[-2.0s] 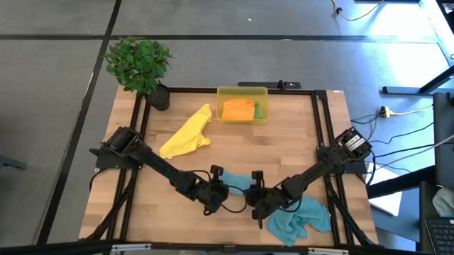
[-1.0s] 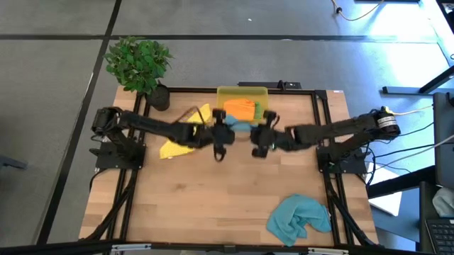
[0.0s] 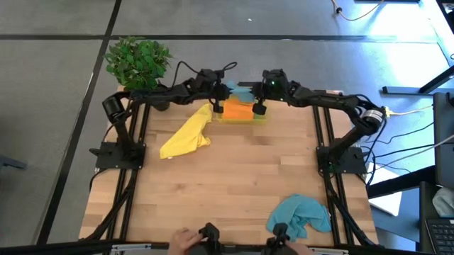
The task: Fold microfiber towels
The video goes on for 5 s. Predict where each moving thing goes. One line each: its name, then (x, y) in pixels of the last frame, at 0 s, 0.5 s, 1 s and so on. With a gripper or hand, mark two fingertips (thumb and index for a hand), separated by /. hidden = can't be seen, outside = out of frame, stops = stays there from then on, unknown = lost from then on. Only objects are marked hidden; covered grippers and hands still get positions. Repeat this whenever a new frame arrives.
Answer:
small folded blue towel: (241, 92) (241, 92) (241, 92) (241, 98) (241, 104) stops
hand on the left: (201, 237)/(196, 232) (202, 233)/(196, 228) (203, 229)/(196, 225) (204, 238)/(198, 234) (206, 246)/(200, 240) (208, 248)/(200, 244) (197, 249)/(191, 247) outside (204, 245)/(198, 244) outside outside
robot's left gripper: (233, 91)/(233, 91) (233, 94)/(233, 94) (232, 90)/(232, 90) (231, 103)/(231, 103) (231, 108)/(231, 108) (230, 112)/(229, 115) (231, 107)/(229, 112) (237, 110)/(235, 115) (234, 102)/(234, 107) stops
robot's right gripper: (250, 90)/(250, 89) (250, 92)/(250, 92) (251, 87)/(252, 86) (249, 102)/(249, 102) (249, 110)/(249, 110) (249, 117)/(249, 113) (251, 115)/(251, 107) (247, 116)/(247, 108) (250, 110)/(251, 104) (244, 113)/(245, 108) (245, 111)/(246, 106)

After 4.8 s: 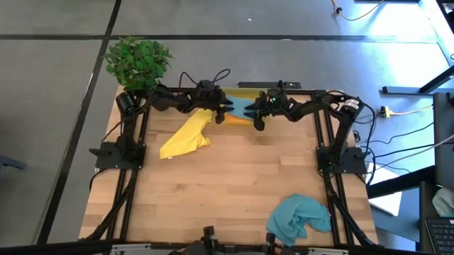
teal microfiber towel: (298, 219) (298, 219) (298, 219) (298, 219) (298, 219) (298, 219) (291, 213) (259, 185) (247, 171) stops
robot's left gripper: (233, 105)/(234, 109) (228, 103)/(229, 109) (211, 126)/(211, 132) (210, 120)/(212, 127) (213, 143)/(211, 150) (211, 153)/(210, 160) (211, 150)/(211, 157) (213, 145)/(213, 152) (220, 160)/(218, 167) (235, 188)/(232, 193) (237, 192)/(234, 197)
robot's right gripper: (244, 114)/(245, 109) (252, 109)/(253, 103) (263, 133)/(263, 126) (265, 131)/(265, 124) (267, 160)/(264, 153) (291, 200)/(289, 195) (297, 210)/(297, 204) (249, 172)/(249, 166) (239, 151)/(240, 144) (241, 159)/(242, 153) (241, 159)/(242, 152)

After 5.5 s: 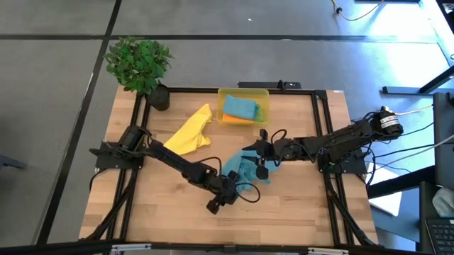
teal microfiber towel: (247, 171) (247, 171) (247, 171) (246, 169) (246, 166) (246, 165) (247, 165) (244, 163) stops
robot's left gripper: (236, 197)/(232, 202) (237, 197)/(233, 202) (236, 192)/(233, 197) (236, 190)/(233, 194) (230, 178)/(230, 178) (225, 164)/(225, 164) (224, 159)/(224, 159) (224, 145)/(224, 145) (228, 136)/(228, 136) stops
robot's right gripper: (241, 157)/(242, 150) (241, 157)/(242, 150) (241, 157)/(242, 151) (241, 157)/(242, 151) (241, 158)/(242, 151) (251, 171)/(251, 165) (266, 176)/(266, 170) (261, 169)/(262, 162) (254, 181)/(253, 174) (248, 192)/(246, 185) (247, 190)/(246, 183)

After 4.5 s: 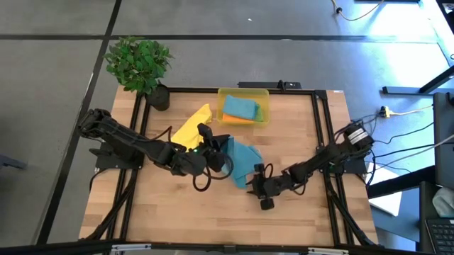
teal microfiber towel: (241, 160) (242, 161) (239, 160) (236, 158) (237, 164) (238, 183) (239, 189) (241, 175) (243, 166) (240, 166) (238, 169)
robot's left gripper: (229, 136)/(229, 136) (229, 137)/(229, 137) (225, 136)/(225, 136) (217, 138)/(217, 138) (208, 139)/(208, 139) (204, 171)/(204, 171) (199, 165)/(199, 165) (206, 151)/(206, 151) (208, 137)/(208, 137) (207, 135)/(207, 135) (206, 149)/(206, 149)
robot's right gripper: (248, 192)/(246, 185) (247, 190)/(246, 183) (247, 187)/(247, 187) (268, 162)/(268, 161) (279, 149)/(279, 149) (281, 183)/(281, 183) (287, 167)/(287, 167) (288, 153)/(288, 153) (289, 143)/(289, 143) (285, 143)/(285, 143) (277, 152)/(277, 152)

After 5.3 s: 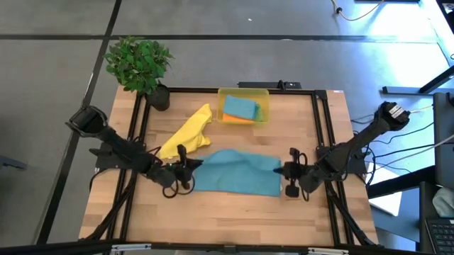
robot's left gripper: (204, 162)/(204, 162) (198, 175)/(198, 175) (196, 184)/(196, 184) (196, 184)/(195, 189) (199, 185)/(198, 191) (204, 171)/(204, 177) (207, 168)/(207, 168) (200, 175)/(200, 175) (200, 194)/(200, 194) (205, 178)/(205, 178) (202, 167)/(202, 167)
robot's right gripper: (274, 171)/(274, 171) (279, 185)/(279, 185) (281, 187)/(281, 187) (278, 194)/(277, 189) (273, 188)/(272, 182) (271, 182)/(270, 182) (267, 189)/(267, 189) (273, 191)/(273, 191) (273, 176)/(273, 176) (269, 171)/(269, 170) (283, 171)/(283, 171)

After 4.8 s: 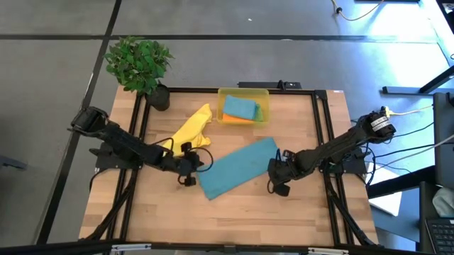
robot's left gripper: (204, 165)/(204, 165) (202, 170)/(202, 170) (201, 186)/(201, 186) (205, 194)/(205, 194) (199, 193)/(199, 193) (202, 185)/(202, 185) (210, 198)/(210, 198) (216, 204)/(216, 204) (224, 204)/(224, 204) (215, 195)/(215, 195) (211, 189)/(211, 189)
robot's right gripper: (277, 175)/(277, 175) (282, 167)/(282, 167) (279, 159)/(279, 159) (272, 144)/(273, 144) (285, 154)/(285, 154) (270, 161)/(271, 161) (266, 153)/(266, 153) (269, 149)/(269, 149) (266, 138)/(266, 138) (252, 151)/(252, 151) (235, 187)/(235, 187)

